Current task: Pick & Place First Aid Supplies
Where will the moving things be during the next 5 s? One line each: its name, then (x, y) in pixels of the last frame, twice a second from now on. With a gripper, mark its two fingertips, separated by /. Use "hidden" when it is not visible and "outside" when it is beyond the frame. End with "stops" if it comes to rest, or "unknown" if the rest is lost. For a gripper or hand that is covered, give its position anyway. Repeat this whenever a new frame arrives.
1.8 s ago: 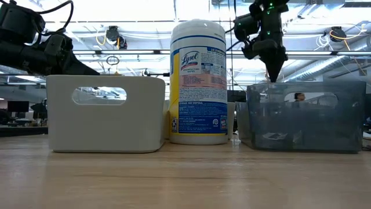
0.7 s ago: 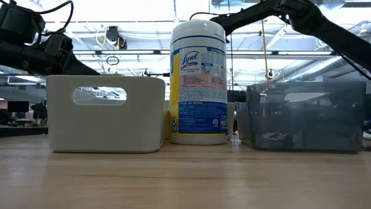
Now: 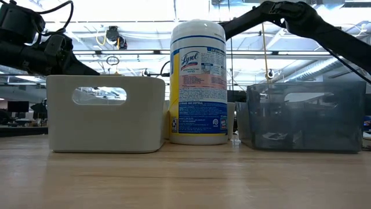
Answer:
robot's right gripper: (198, 112)/(200, 112) (207, 96)/(212, 97) (250, 91)/(255, 93) (273, 89)/(277, 92) (305, 63)/(296, 70) outside outside outside outside outside outside

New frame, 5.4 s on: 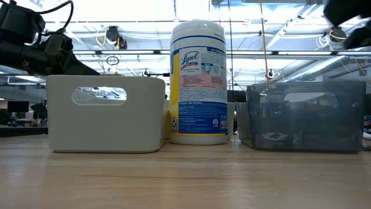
robot's right gripper: outside (320, 84)/(320, 84) (286, 94)/(286, 94) (223, 93)/(223, 93) (204, 108)/(204, 108) (198, 115)/(199, 115) (200, 97)/(204, 99) (228, 96)/(232, 96) (264, 107)/(270, 106) (271, 116)/(278, 114) (273, 131)/(280, 129)

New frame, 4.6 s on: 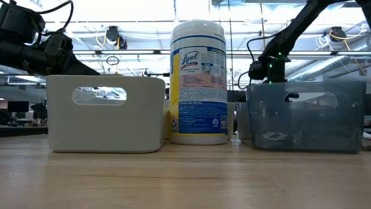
robot's right gripper: (271, 119)/(277, 117) (274, 133)/(281, 131) (276, 133)/(276, 133) (280, 106)/(280, 106) (277, 100)/(277, 100) (245, 100)/(245, 100) (206, 102)/(206, 102) (203, 118)/(203, 118) (207, 99)/(210, 100) (225, 91)/(228, 91) (238, 100)/(241, 101)

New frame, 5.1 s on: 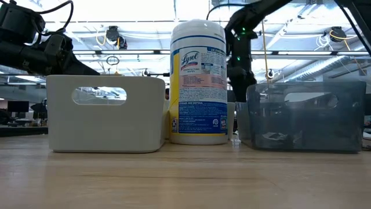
robot's right gripper: (242, 106)/(245, 106) (247, 128)/(249, 127) (250, 136)/(251, 135) (249, 136)/(249, 136) (252, 110)/(252, 110) (240, 97)/(240, 97) (216, 94)/(216, 94) (203, 113)/(203, 113) (198, 118)/(199, 118) (206, 105)/(209, 105) (224, 98)/(228, 99)

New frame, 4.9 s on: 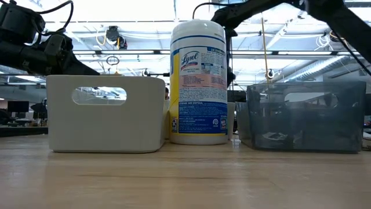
robot's right gripper: (219, 98)/(223, 98) (259, 94)/(260, 95) (315, 89)/(305, 90) (341, 98)/(325, 99) (356, 107)/(335, 107) (353, 125)/(332, 125) (357, 133)/(341, 133) (356, 135)/(356, 135) (363, 138)/(352, 139) (359, 140)/(359, 140) (360, 110)/(360, 110)

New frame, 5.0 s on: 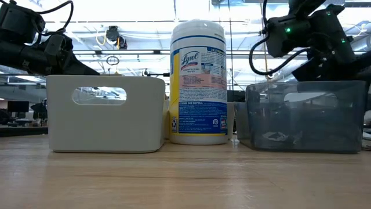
robot's right gripper: (360, 110)/(360, 110) (348, 84)/(348, 84) (287, 83)/(287, 83) (227, 85)/(227, 85) (214, 95)/(213, 95) (213, 95)/(211, 97) (227, 91)/(232, 91) (265, 85)/(272, 86) (309, 76)/(315, 78) (351, 66)/(352, 69) outside

